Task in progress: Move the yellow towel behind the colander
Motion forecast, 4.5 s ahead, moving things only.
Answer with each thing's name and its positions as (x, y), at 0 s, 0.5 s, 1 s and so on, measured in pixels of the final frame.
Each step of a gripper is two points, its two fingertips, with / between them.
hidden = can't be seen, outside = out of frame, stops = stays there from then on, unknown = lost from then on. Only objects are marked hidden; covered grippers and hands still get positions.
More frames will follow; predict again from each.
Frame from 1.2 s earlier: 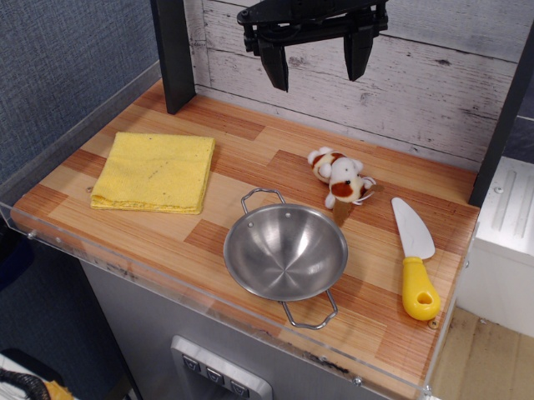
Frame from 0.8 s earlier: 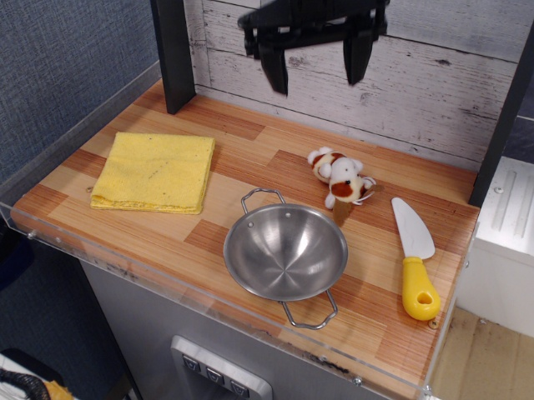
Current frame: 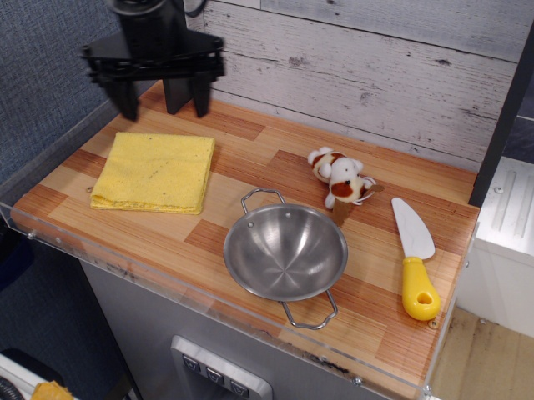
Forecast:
yellow towel: (155, 172) (155, 172) (155, 172) (155, 172) (173, 168) (218, 158) (263, 148) (276, 152) stops
black robot gripper: (133, 120)/(203, 117) (102, 143)/(165, 136) (118, 174)/(176, 166) (130, 188)/(185, 180) (149, 183)/(204, 175) (194, 171)/(247, 164) (239, 158)/(291, 152) (252, 162)/(305, 158) (249, 151)/(304, 143) (241, 121)/(299, 107)

